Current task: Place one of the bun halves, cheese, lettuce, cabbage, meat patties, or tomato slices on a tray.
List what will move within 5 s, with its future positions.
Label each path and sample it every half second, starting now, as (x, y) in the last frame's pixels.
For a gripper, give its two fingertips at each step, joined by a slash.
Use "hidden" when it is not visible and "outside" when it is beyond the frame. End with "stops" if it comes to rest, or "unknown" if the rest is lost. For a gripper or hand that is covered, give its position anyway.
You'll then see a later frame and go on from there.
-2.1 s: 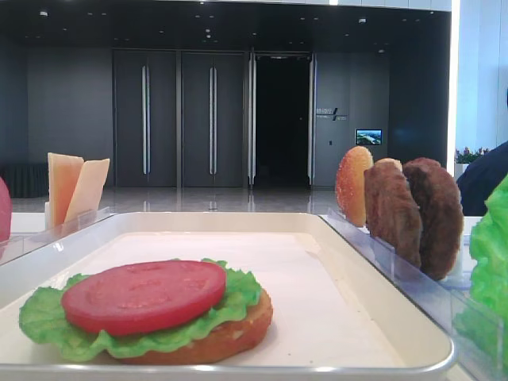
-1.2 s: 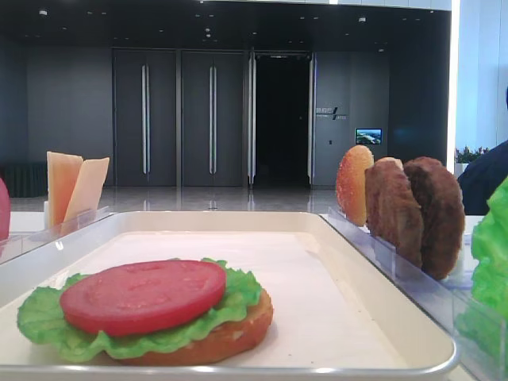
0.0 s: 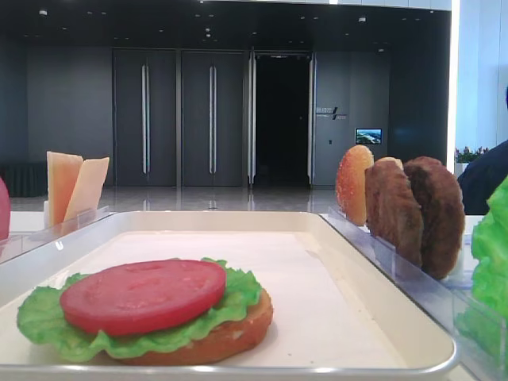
robot's right gripper: outside outside outside outside (506, 32)/outside (411, 10)/(468, 18) (348, 87)/(406, 92) (355, 128)/(411, 127) (351, 154)/(408, 153) (338, 154)/(394, 155) (339, 178)/(395, 177)

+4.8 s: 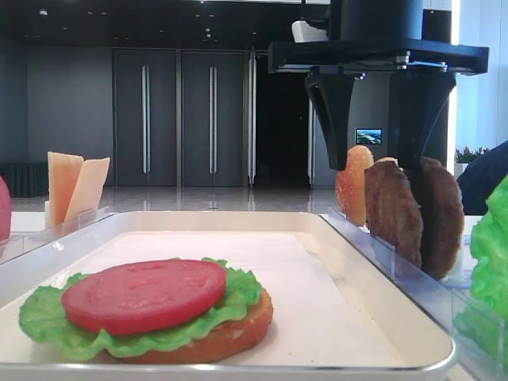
brown meat patty: (394, 217) (394, 217) (394, 217) (396, 217) (396, 208) (395, 185) (394, 163) (381, 111) (338, 68) (236, 56) (164, 78)
robot's right gripper: (339, 175)/(395, 174) (341, 193)/(398, 191) (354, 193)/(407, 189) (360, 192)/(397, 189) (382, 193)/(398, 190) (389, 187)/(405, 185) (381, 155)/(398, 154) (363, 83)/(381, 85) (358, 8)/(379, 14) (228, 12)/(248, 26) (186, 6)/(206, 22)

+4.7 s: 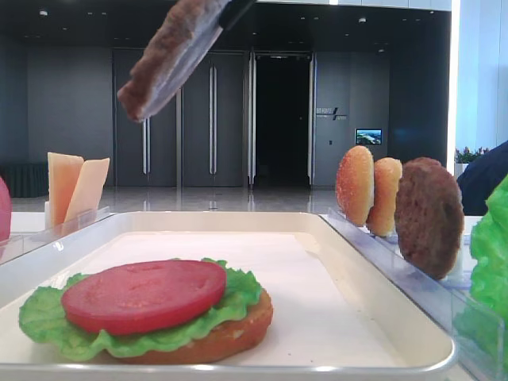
brown meat patty: (175, 55) (156, 96) (138, 138) (120, 179) (121, 195) (123, 209) (123, 217) (124, 222) (127, 231) (143, 255) (153, 269)
robot's right gripper: (188, 7)/(209, 23) (183, 42)/(205, 57) (104, 98)/(127, 115) (128, 132)/(149, 148) (138, 158)/(159, 172) (140, 166)/(161, 180) (125, 175)/(147, 190) (129, 176)/(153, 193) (121, 170)/(166, 201) (158, 198)/(227, 234) (188, 190)/(261, 219)

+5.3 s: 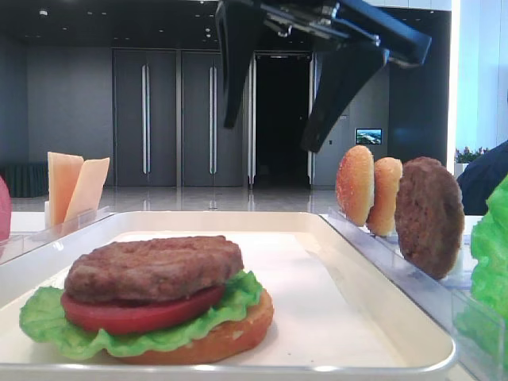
robot's right gripper: (222, 138)/(290, 157) (251, 47)/(309, 58) (288, 54)/(341, 66) (448, 69)/(495, 74) outside outside outside outside outside outside outside

